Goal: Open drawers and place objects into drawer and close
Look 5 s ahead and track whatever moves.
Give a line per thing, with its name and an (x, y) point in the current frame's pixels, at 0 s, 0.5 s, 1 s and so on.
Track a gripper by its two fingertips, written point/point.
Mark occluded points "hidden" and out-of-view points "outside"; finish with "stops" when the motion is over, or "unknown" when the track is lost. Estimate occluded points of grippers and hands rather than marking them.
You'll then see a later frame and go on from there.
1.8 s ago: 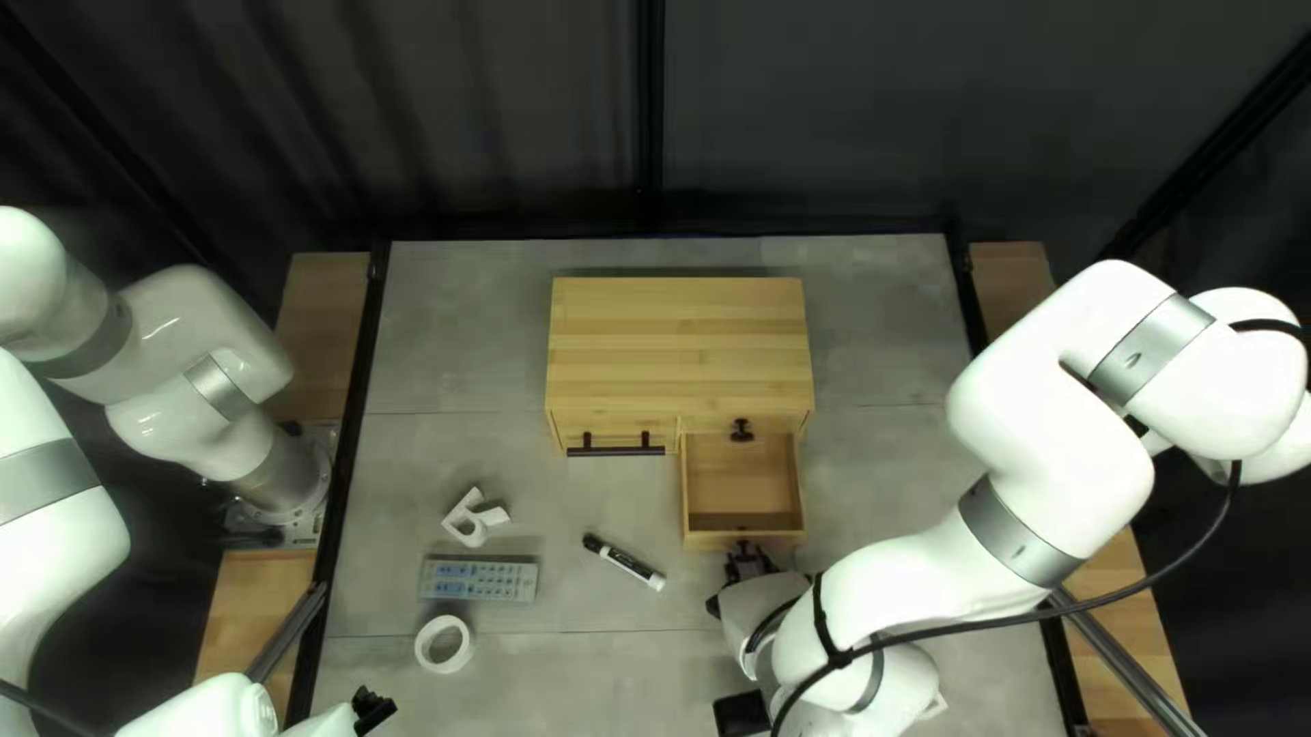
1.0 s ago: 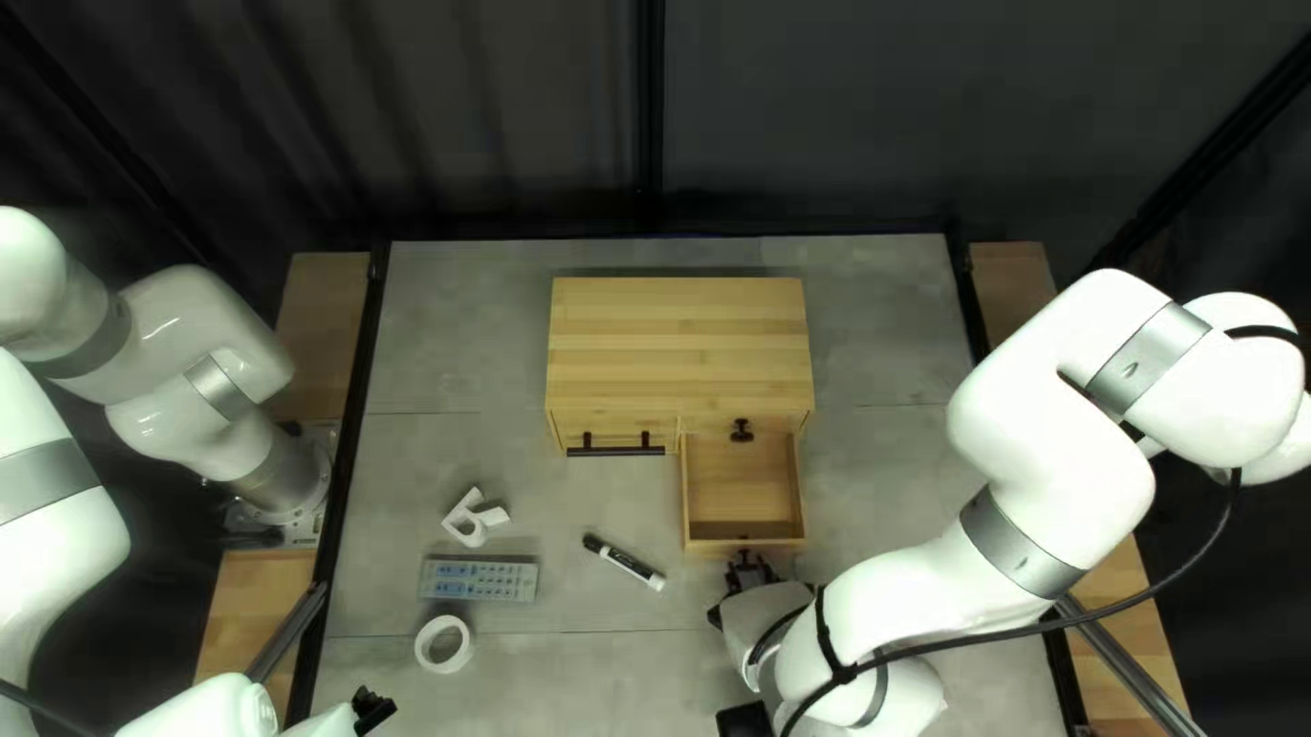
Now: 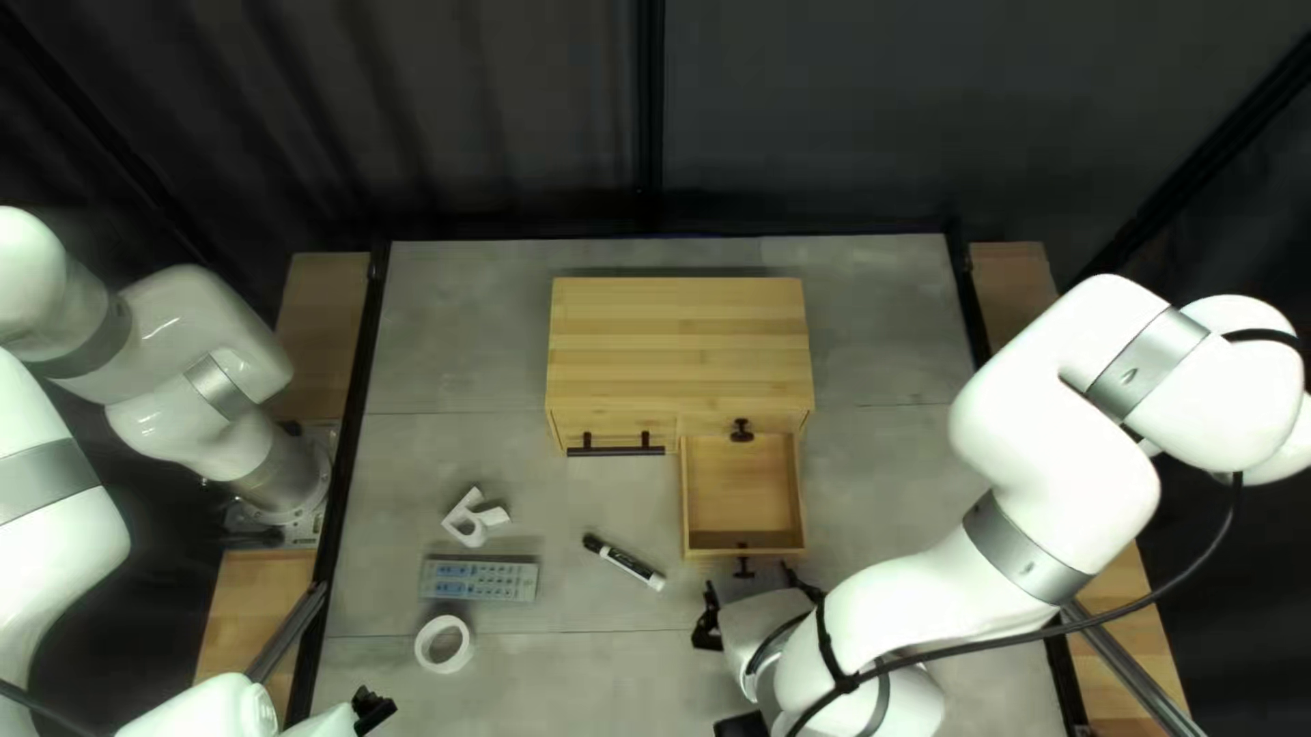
right gripper: (709, 581)/(783, 563) (705, 568)/(788, 551) (764, 602)/(852, 592) (811, 658)/(901, 647) (842, 696)/(931, 684) (865, 727)/(951, 709) (891, 735)/(969, 714) (887, 708)/(962, 688) (895, 706)/(949, 690) (899, 696)/(938, 684) (874, 653)/(914, 641)

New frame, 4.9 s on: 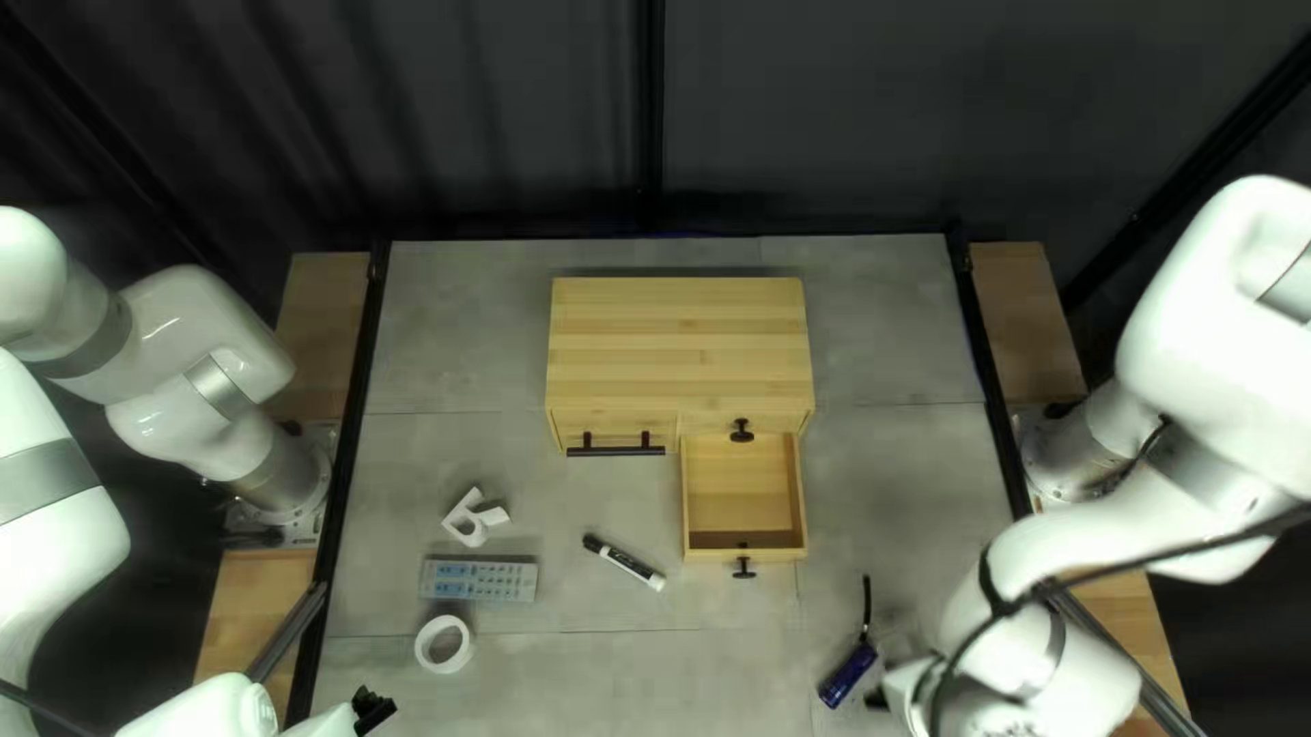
right gripper: (893, 674)/(932, 661) (815, 586)/(855, 576) (755, 529)/(796, 521) (733, 512)/(774, 504) (731, 504)/(772, 496) (726, 496)/(766, 488) (721, 488)/(760, 480) (718, 481)/(757, 474) stops

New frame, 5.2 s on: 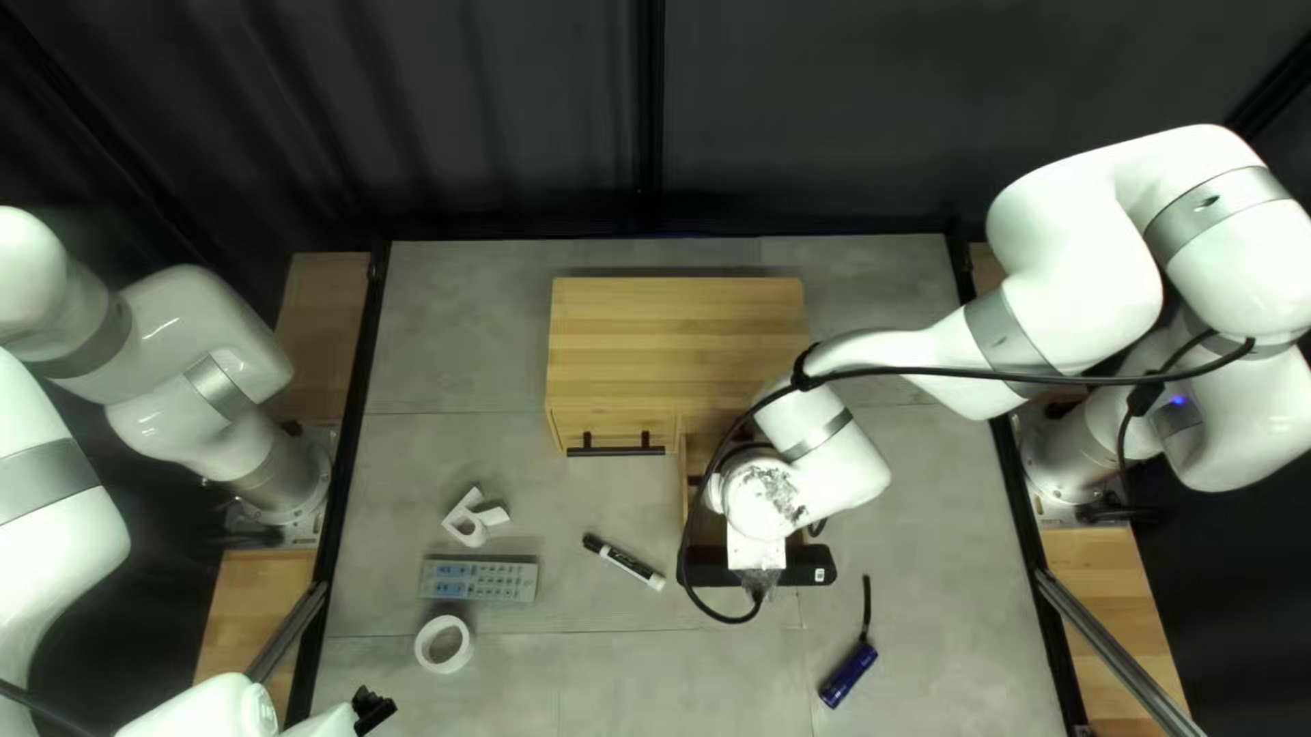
right gripper: (721, 477)/(760, 475) (719, 469)/(758, 467) (718, 473)/(757, 471) (718, 476)/(756, 474) (717, 478)/(756, 476) (715, 476)/(754, 474) (713, 481)/(767, 479) (719, 496)/(784, 493) (722, 489)/(774, 487) (727, 479)/(770, 475) (728, 482)/(768, 473)

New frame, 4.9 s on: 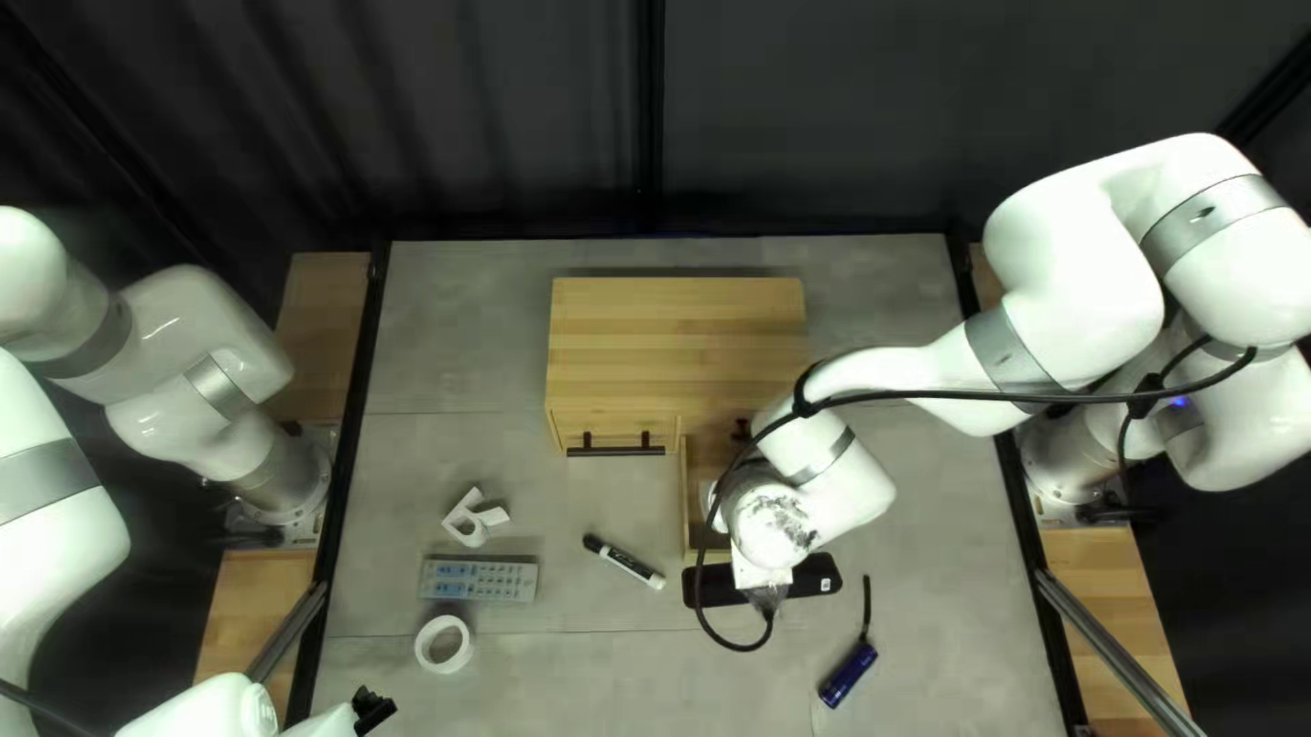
right gripper: (727, 481)/(768, 473) (730, 485)/(770, 473) (730, 484)/(769, 468) (732, 480)/(771, 463) (732, 492)/(772, 477) (728, 505)/(780, 491) (730, 511)/(788, 497) (735, 515)/(795, 501) (737, 512)/(798, 500) (738, 508)/(800, 499) (740, 502)/(799, 495)

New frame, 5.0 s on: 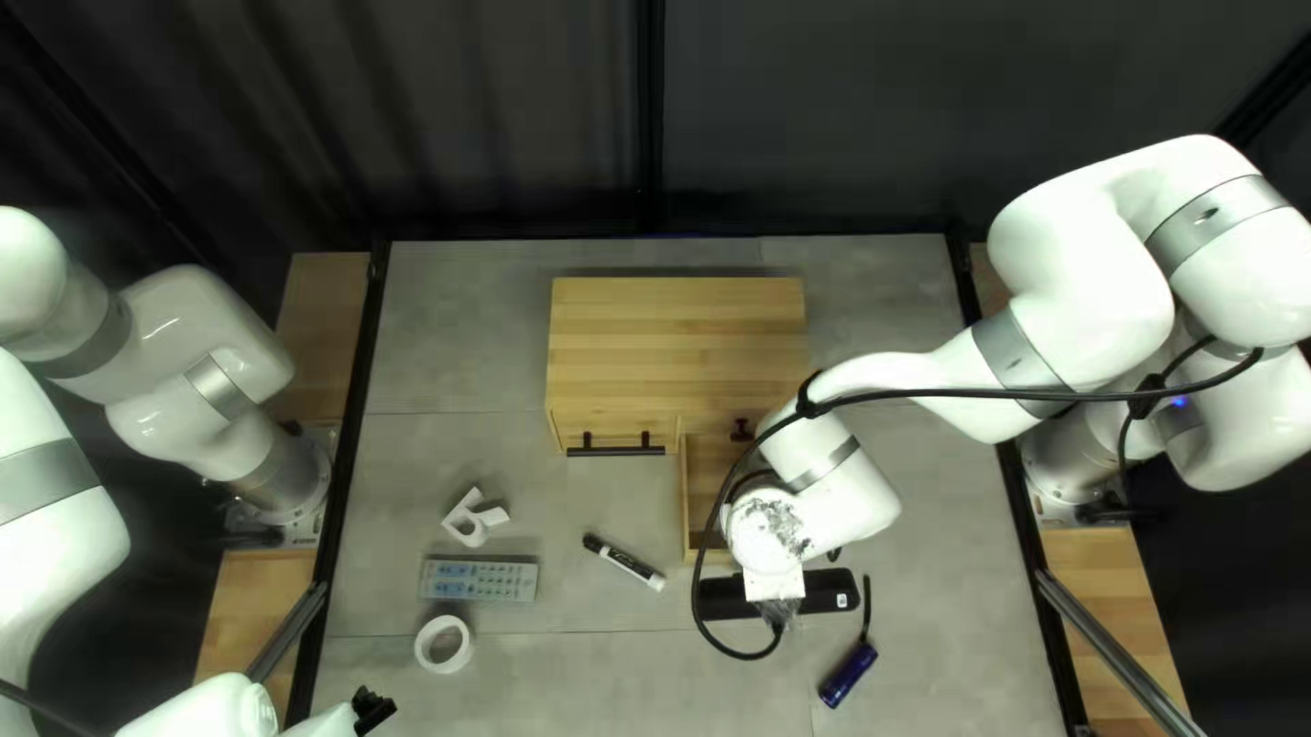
right gripper: (740, 502)/(799, 495) (738, 498)/(797, 492) (737, 495)/(797, 491) (738, 501)/(798, 496) (740, 506)/(799, 502) (732, 516)/(791, 511) (735, 522)/(795, 518) (738, 528)/(798, 524) (738, 527)/(797, 525) (737, 518)/(797, 516) (739, 511)/(799, 510)

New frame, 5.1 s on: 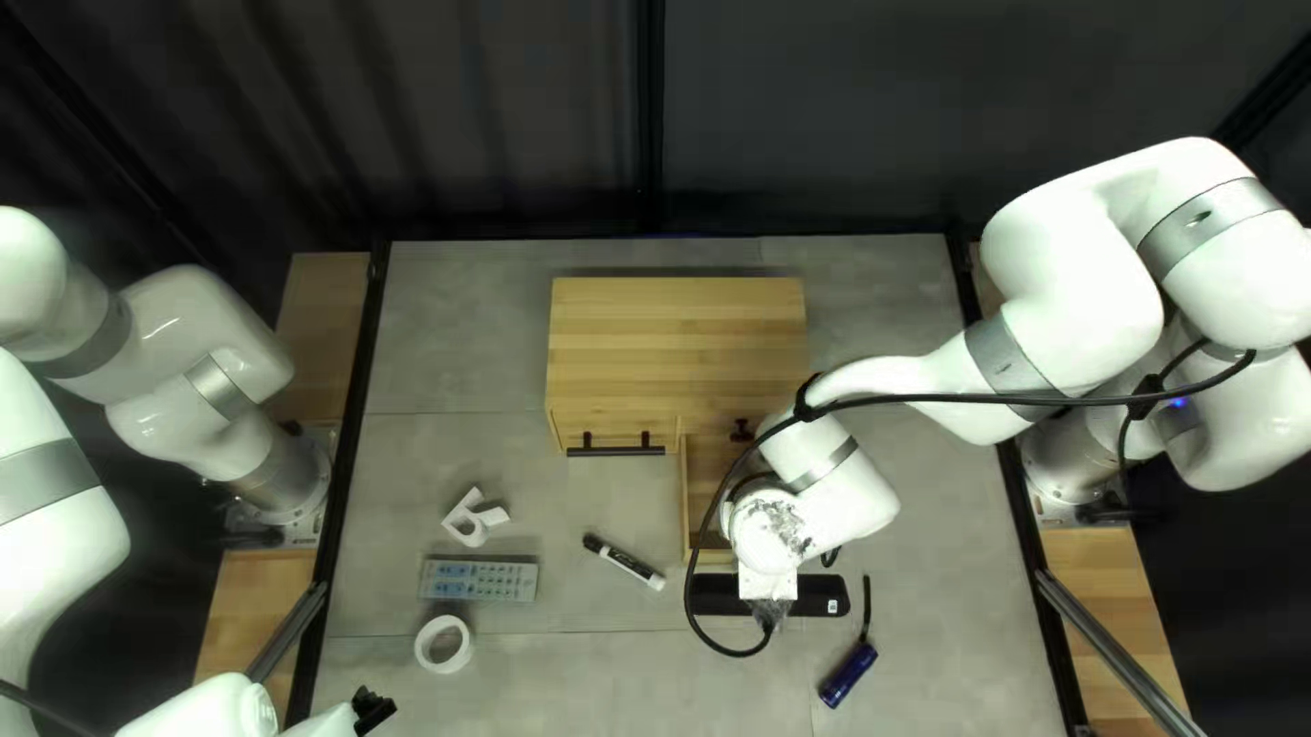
right gripper: (740, 510)/(799, 510) (740, 502)/(799, 502) (739, 498)/(799, 498) (736, 503)/(802, 503) (738, 530)/(822, 530) (767, 598)/(852, 600) (800, 665)/(885, 669) (856, 689)/(931, 709) (859, 681)/(929, 716) (845, 655)/(906, 702) (828, 633)/(883, 686)

